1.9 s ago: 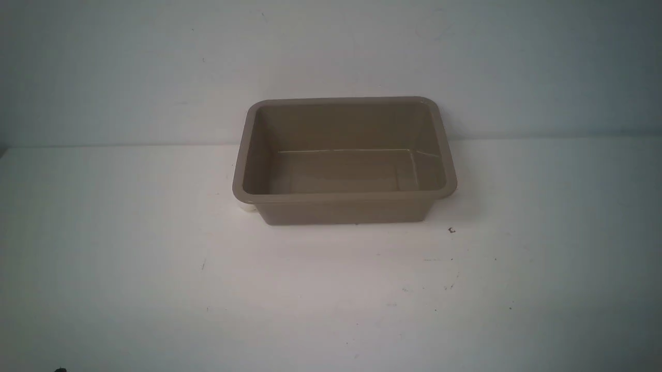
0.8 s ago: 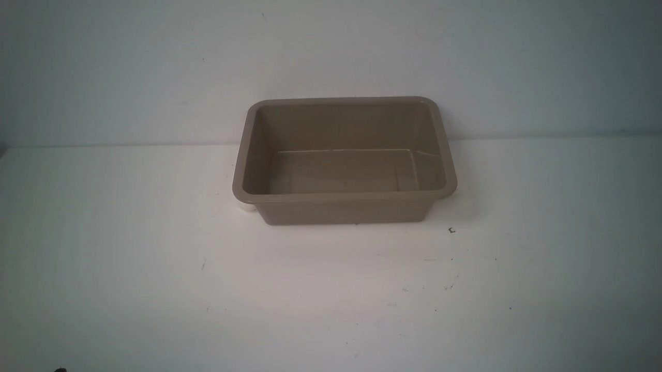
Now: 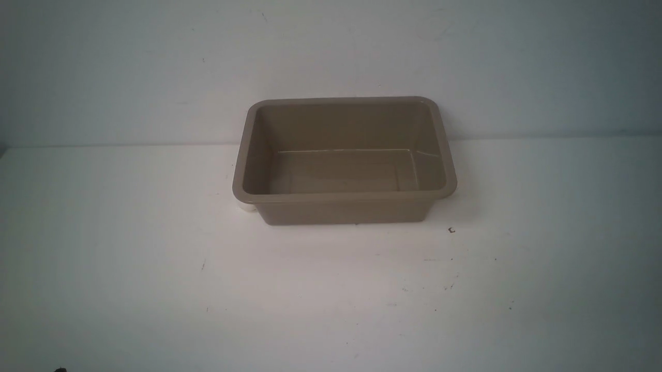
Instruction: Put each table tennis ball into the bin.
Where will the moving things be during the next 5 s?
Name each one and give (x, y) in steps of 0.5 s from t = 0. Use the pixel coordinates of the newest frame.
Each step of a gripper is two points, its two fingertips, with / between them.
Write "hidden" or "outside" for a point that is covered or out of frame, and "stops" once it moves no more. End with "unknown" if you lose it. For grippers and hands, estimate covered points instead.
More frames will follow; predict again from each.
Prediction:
robot's left gripper: outside outside outside (7, 348)/(48, 335) (4, 323)/(57, 320) outside/(55, 306) outside/(37, 295) outside/(38, 287) stops
robot's right gripper: outside outside outside outside outside outside (646, 230)/outside (535, 178)/(549, 163) (530, 157)/(544, 142) (498, 164)/(511, 147) (483, 173)/(495, 153)

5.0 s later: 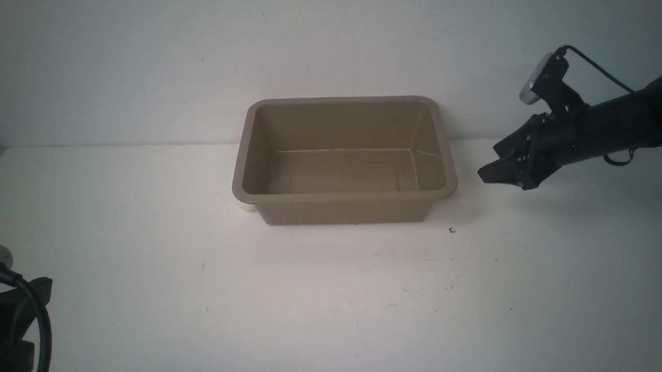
white table tennis ball: hidden hidden hidden hidden hidden hidden hidden hidden (424, 132) (397, 162) (372, 174)
robot's right gripper: (483, 173)/(495, 153) (472, 168)/(485, 147) (465, 184)/(478, 163) (455, 176)/(469, 156) (450, 176)/(464, 155) (443, 189)/(458, 169) (449, 178)/(460, 164) (465, 137)/(478, 122) (401, 132)/(410, 115) (384, 133)/(395, 113) (402, 111)/(418, 88)

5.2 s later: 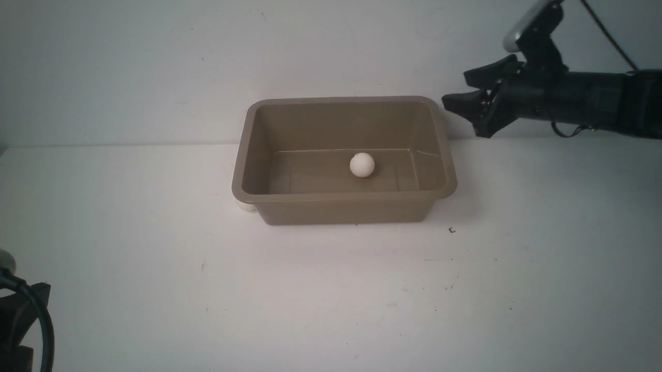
white table tennis ball: (362, 165) (345, 151) (331, 150) (321, 151) (312, 151) (321, 154) (325, 153) stops
robot's left gripper: outside/(37, 295) outside/(37, 295) outside/(37, 295) outside/(39, 307) outside/(39, 311) outside/(39, 311) outside/(39, 311) outside/(39, 311) outside/(39, 314) outside/(40, 321) outside/(39, 321)
robot's right gripper: (450, 97)/(468, 77) (488, 111)/(506, 92) (485, 133)/(503, 117) (461, 146)/(479, 127) (464, 134)/(482, 119) (577, 44)/(600, 34) (595, 44)/(616, 44) (551, 97)/(564, 105) (488, 119)/(501, 120) (483, 152)/(497, 134) (477, 139)/(492, 118)

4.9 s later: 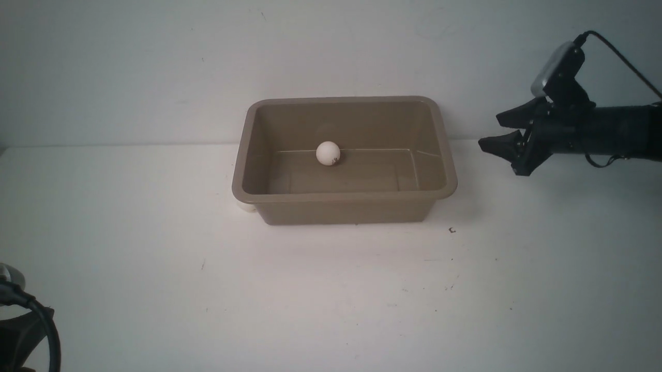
robot's right gripper: (484, 143)/(498, 121) (453, 143)/(468, 121) (491, 92)/(513, 73) outside outside (500, 78)/(518, 71) (504, 119)/(525, 106) (501, 117)/(523, 102) (473, 122)/(495, 106) (463, 131)/(481, 111) (448, 149)/(464, 128)

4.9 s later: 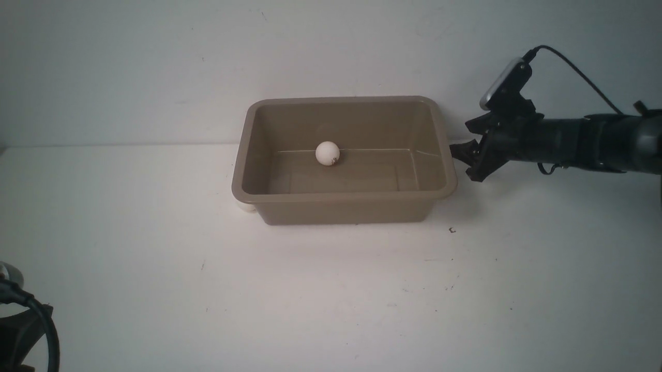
white table tennis ball: hidden hidden hidden hidden hidden (478, 102) (435, 124) (410, 131) (405, 153) stops
robot's left gripper: outside/(39, 318) outside/(39, 318) outside/(39, 326) outside/(40, 330) outside/(40, 330) outside/(39, 330) outside/(39, 330) outside/(39, 330) outside/(40, 330) outside/(42, 326) outside/(58, 324)
robot's right gripper: (450, 148)/(466, 127) (443, 165)/(456, 142) (427, 174)/(441, 146) (425, 163)/(440, 137) (428, 161)/(438, 143) (466, 118)/(480, 102) (434, 132)/(441, 114) (408, 139)/(415, 121) (476, 17)/outside outside outside

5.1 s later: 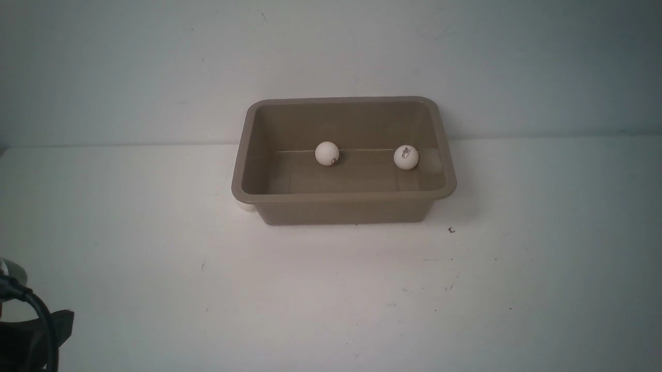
white table tennis ball: (407, 157) (407, 159) (405, 167) (405, 177) stops
robot's left gripper: (1, 311)/(61, 324) (8, 311)/(67, 323) (9, 308)/(68, 319) (8, 304)/(67, 315) (9, 304)/(68, 315) (9, 304)/(68, 315) (9, 303)/(68, 316) (9, 270)/(68, 283) (3, 255)/(64, 268) stops

